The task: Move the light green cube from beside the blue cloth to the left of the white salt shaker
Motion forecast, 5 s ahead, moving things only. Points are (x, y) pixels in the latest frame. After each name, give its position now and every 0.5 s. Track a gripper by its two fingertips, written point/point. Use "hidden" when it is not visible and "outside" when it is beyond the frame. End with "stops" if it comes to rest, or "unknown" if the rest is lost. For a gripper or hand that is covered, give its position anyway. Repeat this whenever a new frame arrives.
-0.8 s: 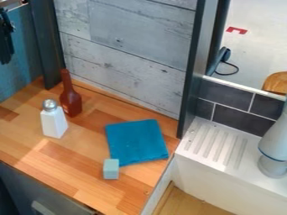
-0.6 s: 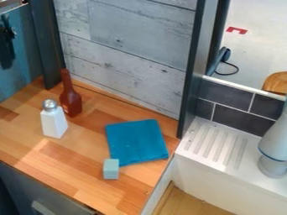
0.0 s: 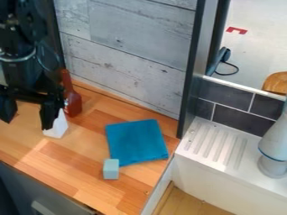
light green cube: (111, 169) (111, 169) (111, 169) (111, 169) (111, 169) (111, 169) (113, 169) (117, 163) (95, 115) (30, 95) (21, 105)
black robot gripper: (8, 122)/(47, 129) (9, 148)/(47, 156) (18, 171)/(54, 179) (42, 177)/(77, 185) (65, 176)/(99, 183) (84, 178)/(117, 183) (97, 180)/(125, 185) (107, 172)/(126, 175) (85, 125)/(107, 126) (22, 106)/(44, 103) (13, 116)/(33, 114)

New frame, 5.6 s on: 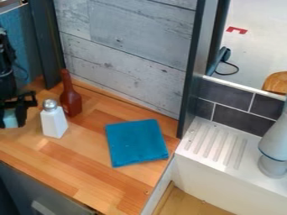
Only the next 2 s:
light green cube: (10, 118) (6, 126) (5, 133) (7, 135) (7, 135)
black robot gripper: (2, 128)/(21, 126) (1, 136)/(17, 135) (0, 143)/(16, 144) (0, 125)/(15, 126) (0, 104)/(13, 105)

